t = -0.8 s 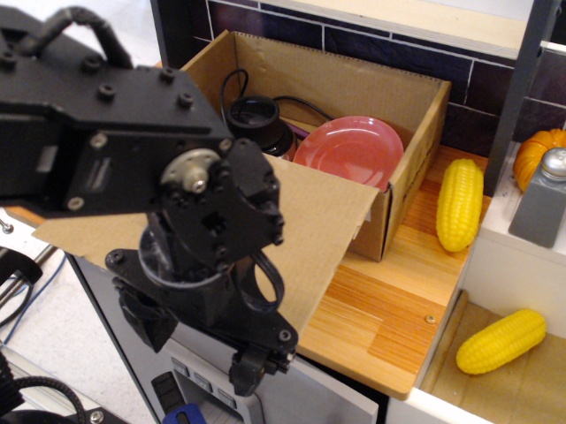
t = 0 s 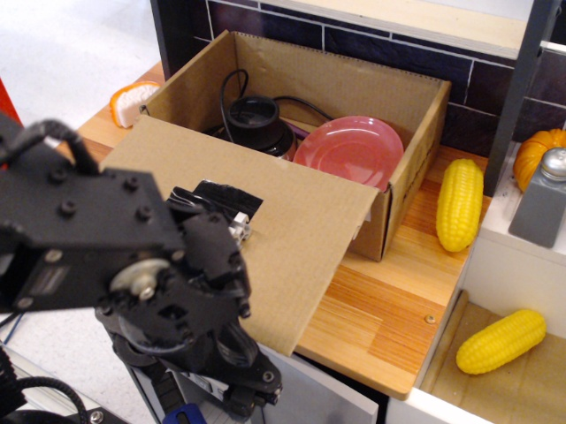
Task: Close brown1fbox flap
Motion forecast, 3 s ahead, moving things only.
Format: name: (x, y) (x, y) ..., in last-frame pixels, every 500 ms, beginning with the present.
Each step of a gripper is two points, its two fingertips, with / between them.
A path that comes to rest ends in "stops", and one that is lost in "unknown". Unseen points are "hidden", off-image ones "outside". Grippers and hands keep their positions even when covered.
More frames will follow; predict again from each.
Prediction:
brown cardboard box flap: (212, 222) (211, 218) (205, 199) (210, 120) (259, 67) (282, 77) (296, 82)
black robot gripper: (149, 378)/(235, 418) (150, 345)/(234, 384) (124, 305)/(210, 344) (178, 186)/(264, 230) (268, 73)/(345, 122) (290, 59)/(360, 101) (302, 50)/(370, 89)

